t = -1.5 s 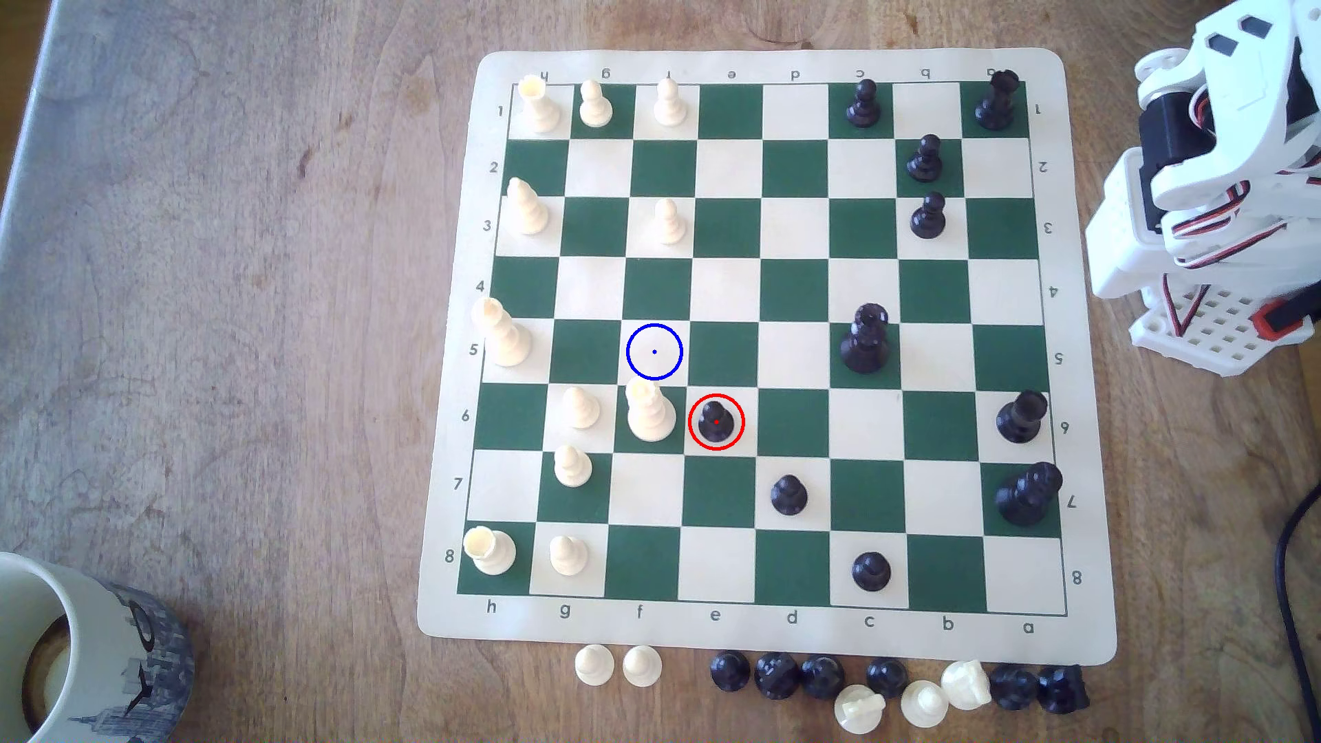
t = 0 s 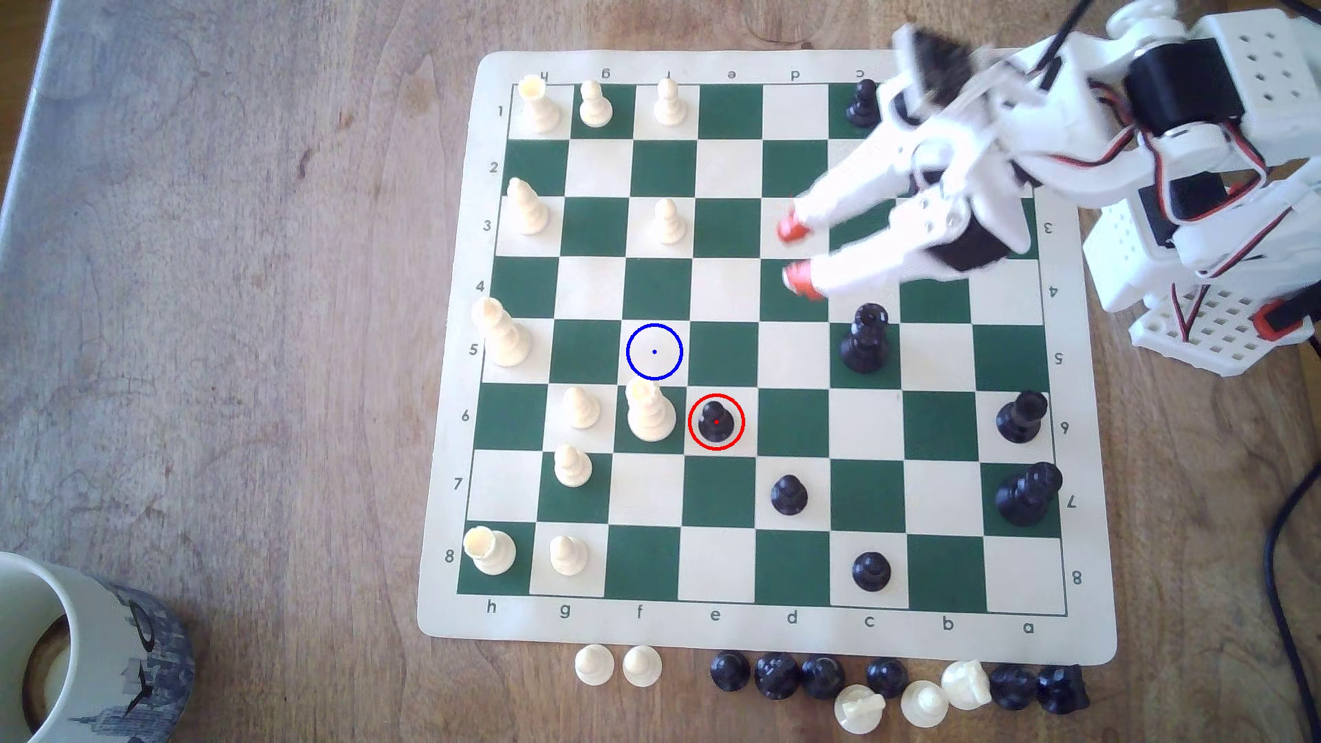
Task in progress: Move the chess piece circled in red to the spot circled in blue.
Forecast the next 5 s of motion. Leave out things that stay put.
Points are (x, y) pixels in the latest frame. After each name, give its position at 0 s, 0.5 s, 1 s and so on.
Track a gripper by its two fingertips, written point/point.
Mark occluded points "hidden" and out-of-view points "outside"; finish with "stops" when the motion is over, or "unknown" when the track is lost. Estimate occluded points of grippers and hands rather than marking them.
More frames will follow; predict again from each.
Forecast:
gripper: (782, 271)/(777, 248) (768, 400)/(759, 367) (714, 408)/(711, 374) (714, 420)/(710, 387) (700, 424)/(698, 397) (707, 440)/(703, 414) (699, 442)/(696, 423) (706, 433)/(705, 422) (663, 363)/(662, 351) (629, 362)/(629, 351) (640, 361)/(639, 350)

